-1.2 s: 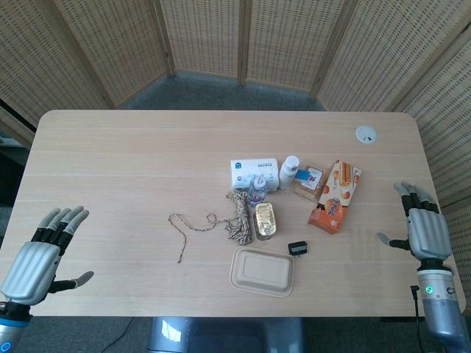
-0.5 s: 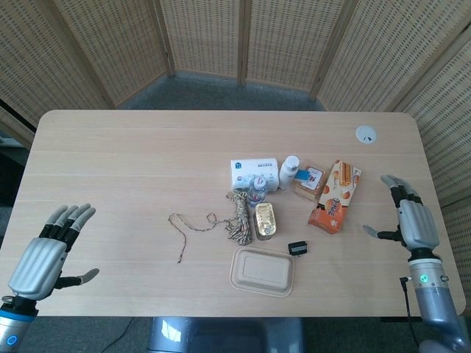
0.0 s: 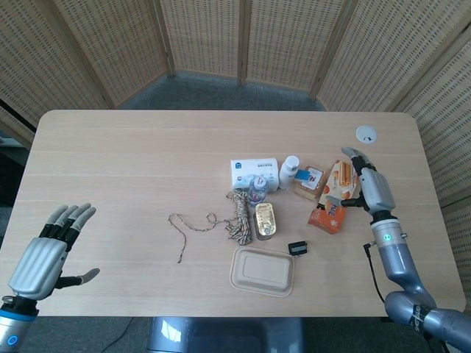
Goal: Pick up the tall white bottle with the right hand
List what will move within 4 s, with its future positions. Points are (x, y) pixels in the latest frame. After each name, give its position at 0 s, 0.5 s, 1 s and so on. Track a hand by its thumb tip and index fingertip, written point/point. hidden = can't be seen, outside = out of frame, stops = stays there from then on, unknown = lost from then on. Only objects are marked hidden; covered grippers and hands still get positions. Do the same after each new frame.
tall white bottle: (288, 172) (288, 172) (288, 172) (288, 172) (288, 172) (287, 173) (293, 174) (303, 168) (313, 155)
left robot hand: (99, 270)/(96, 209) (99, 267)/(95, 207) (98, 266)/(94, 206) (94, 265)/(88, 204) (90, 265)/(83, 204) (86, 266)/(78, 205) (86, 267)/(78, 205) (90, 266)/(84, 205) (96, 266)/(91, 205)
right robot hand: (327, 196)/(341, 149) (305, 190)/(316, 145) (289, 188)/(299, 144) (281, 185)/(288, 144) (278, 181)/(286, 142) (278, 178)/(285, 146) (285, 175)/(292, 156) (295, 166)/(304, 152) (305, 156)/(315, 140)

